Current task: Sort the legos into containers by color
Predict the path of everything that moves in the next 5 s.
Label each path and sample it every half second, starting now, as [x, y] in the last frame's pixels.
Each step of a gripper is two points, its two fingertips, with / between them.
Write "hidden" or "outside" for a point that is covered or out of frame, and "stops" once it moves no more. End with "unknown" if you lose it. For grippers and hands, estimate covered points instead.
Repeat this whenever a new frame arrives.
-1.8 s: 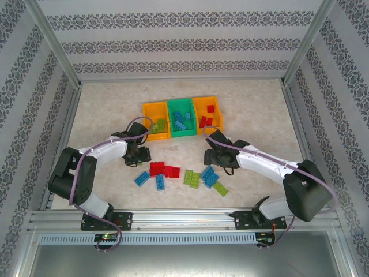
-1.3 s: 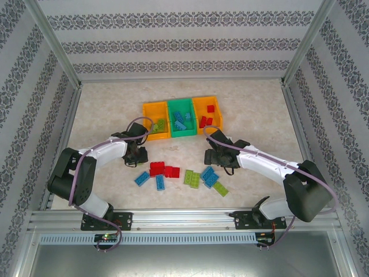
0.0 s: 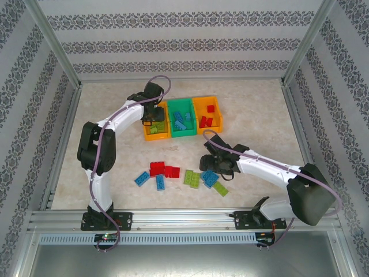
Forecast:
lime green lego brick: [159, 119] [160, 119] [160, 118] [160, 118] [160, 118] [160, 118] [160, 118] [160, 118] [158, 118] [152, 119] [142, 122]
blue lego brick: [207, 173] [208, 175] [208, 174] [195, 139] [185, 118] [182, 115] [182, 114] [182, 114] [181, 114] [175, 115] [165, 119]
yellow-orange bin with green bricks: [156, 121] [156, 121] [156, 121] [156, 121] [156, 121] [156, 121] [156, 121] [156, 120] [154, 120] [148, 121] [137, 126]
green bin with blue bricks: [182, 118] [182, 118] [182, 118] [182, 118] [182, 118] [182, 118] [182, 118] [181, 118] [179, 117] [174, 119] [163, 124]
orange bin with red bricks: [208, 115] [208, 115] [208, 115] [208, 115] [208, 115] [208, 115] [208, 115] [207, 115] [205, 115] [200, 117] [190, 123]
robot's left gripper: [150, 118]/[160, 118] [141, 120]/[161, 120] [138, 128]/[158, 127] [133, 132]/[153, 131] [132, 152]/[152, 150] [143, 164]/[162, 161] [148, 165]/[166, 163] [149, 166]/[165, 164] [151, 166]/[164, 165] [149, 165]/[161, 164] [150, 148]/[162, 147]
robot's right gripper: [204, 166]/[220, 169] [204, 172]/[216, 174] [204, 169]/[211, 171] [193, 134]/[200, 136] [184, 111]/[191, 112] [179, 108]/[192, 110] [190, 116]/[206, 119] [213, 116]/[227, 119] [218, 121]/[224, 121] [210, 123]/[213, 124] [198, 134]/[206, 134]

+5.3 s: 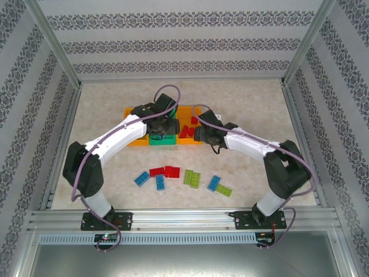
blue lego brick: [214, 183] [214, 183] [214, 183] [213, 181] [212, 179] [184, 140] [165, 120] [167, 128] [168, 132] stops
robot's left gripper: [162, 130]/[174, 129] [181, 118]/[193, 118] [176, 120]/[195, 120] [166, 119]/[186, 120] [152, 126]/[173, 126] [131, 136]/[152, 133] [125, 159]/[146, 157] [130, 173]/[150, 175] [133, 175]/[150, 178] [136, 177]/[149, 179] [139, 178]/[146, 179]
robot's right gripper: [199, 135]/[215, 137] [210, 161]/[226, 165] [211, 178]/[225, 182] [210, 180]/[222, 184] [210, 175]/[216, 177] [181, 130]/[187, 131] [161, 115]/[169, 116] [159, 117]/[172, 118] [165, 114]/[179, 116] [169, 115]/[183, 118] [171, 115]/[185, 118]

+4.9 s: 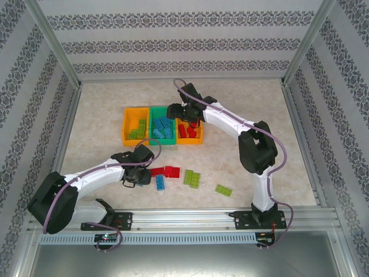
red lego brick: [176, 173] [176, 173] [176, 173] [176, 173] [176, 172] [177, 172] [187, 163] [190, 161] [190, 162] [189, 162] [187, 160]
blue lego brick: [142, 179] hidden hidden hidden [169, 124] stops
robot's left gripper: [138, 178]/[147, 179] [140, 166]/[146, 167] [157, 121]/[163, 121] [156, 122]/[170, 122] [145, 122]/[165, 122] [138, 131]/[158, 129] [136, 134]/[156, 132] [135, 138]/[155, 136] [132, 142]/[153, 140] stops
robot's right gripper: [171, 115]/[185, 118] [177, 117]/[192, 119] [193, 150]/[209, 150] [185, 161]/[199, 160] [178, 167]/[186, 165] [179, 171]/[184, 169] [193, 160]/[197, 159] [189, 157]/[204, 157] [184, 164]/[200, 164] [179, 163]/[195, 166] [179, 160]/[191, 161]

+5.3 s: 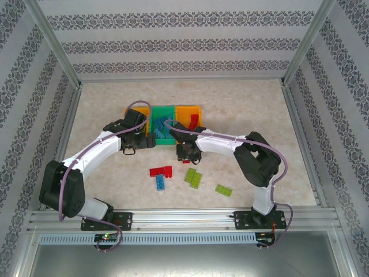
red lego brick: [168, 171] [168, 171] [168, 171] [169, 172] [170, 172] [171, 171] [171, 171] [177, 150] [184, 117] [188, 122] [188, 124]
red lego brick: [186, 158] [193, 128] [188, 125] [186, 126] stops
robot's left gripper: [130, 144]/[150, 142] [131, 150]/[151, 148] [144, 161]/[165, 161] [163, 166]/[180, 169] [168, 170]/[182, 172] [168, 170]/[181, 173] [170, 171]/[176, 173] [178, 146]/[184, 147] [181, 116]/[187, 116] [181, 117]/[194, 117] [174, 116]/[193, 117]
robot's right gripper: [183, 158]/[189, 158] [192, 126]/[199, 127] [186, 121]/[199, 121] [191, 119]/[207, 121] [207, 123]/[223, 127] [211, 125]/[227, 129] [214, 126]/[230, 130] [218, 137]/[234, 141] [216, 162]/[233, 163] [220, 183]/[239, 188] [215, 185]/[234, 192]

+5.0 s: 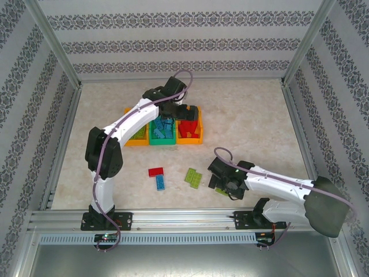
lime green lego brick: hidden hidden hidden hidden [145, 123] [150, 123] hidden hidden hidden [155, 126] [155, 126]
blue lego brick: [165, 122] hidden hidden hidden [165, 122] hidden hidden hidden hidden [177, 122] [177, 122]
blue lego brick: [168, 132] [168, 132] [168, 132] [168, 132] [168, 132] hidden [182, 132] stops
lime green lego brick: [224, 190] [223, 190] [202, 174] [182, 157] [170, 145] [167, 137] [157, 129] [150, 127] [144, 129] stops
red lego brick: [192, 126] [192, 126] [192, 126] [192, 126] [192, 126] hidden hidden hidden hidden [205, 123] [205, 123]
red lego brick: [188, 124] [188, 124] [188, 124] [188, 124] [188, 124] hidden hidden hidden hidden [199, 122] [199, 122]
red lego brick: [184, 126] [184, 126] hidden hidden hidden hidden hidden hidden hidden [197, 125] [197, 125]
blue lego brick: [169, 124] [169, 124] hidden hidden hidden hidden hidden hidden hidden [182, 123] [182, 123]
yellow-orange bin with green bricks: [136, 126] [136, 126] [136, 126] [136, 126] [139, 126] [146, 126] [149, 128] stops
green bin with blue bricks: [163, 125] [163, 125] [163, 125] [163, 125] [166, 125] [172, 125] [175, 125] stops
orange bin with red bricks: [189, 125] [189, 125] [189, 125] [189, 125] [192, 124] [198, 123] [201, 122] stops
robot's left gripper: [174, 116]/[194, 117] [164, 121]/[183, 122] [140, 122]/[160, 120] [113, 130]/[133, 123] [119, 129]/[135, 121] [136, 132]/[150, 124] [117, 129]/[132, 117] [114, 141]/[130, 129] [128, 151]/[147, 144] [141, 173]/[161, 170] [144, 174]/[165, 171]
robot's right gripper: [215, 185]/[234, 192] [216, 186]/[232, 193] [216, 186]/[229, 190] [187, 160]/[200, 162] [160, 143]/[173, 144] [165, 137]/[177, 139] [154, 128]/[166, 130] [144, 121]/[160, 124] [154, 127]/[173, 127] [207, 135]/[226, 139] [225, 137]/[243, 144]

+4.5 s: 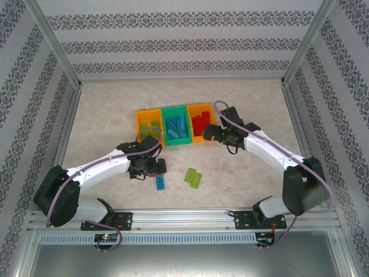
red lego brick: [156, 172] [156, 172] [156, 172] [156, 172] [156, 172] [163, 160] [181, 133] [198, 109] [201, 115] stops
robot's left gripper: [141, 173]/[161, 170] [144, 174]/[165, 171] [145, 172]/[166, 169] [147, 172]/[167, 168] [149, 172]/[166, 169] [152, 169]/[165, 167] [182, 126]/[195, 125] [193, 110]/[204, 106] [188, 112]/[205, 105] [167, 120]/[186, 117] [157, 129]/[177, 127]
robot's right gripper: [208, 135]/[227, 139] [225, 137]/[243, 144] [226, 139]/[244, 146] [226, 141]/[244, 148] [228, 141]/[246, 149] [230, 143]/[248, 151] [230, 152]/[248, 160] [225, 155]/[243, 163] [214, 162]/[233, 165] [194, 177]/[214, 177] [196, 179]/[213, 180]

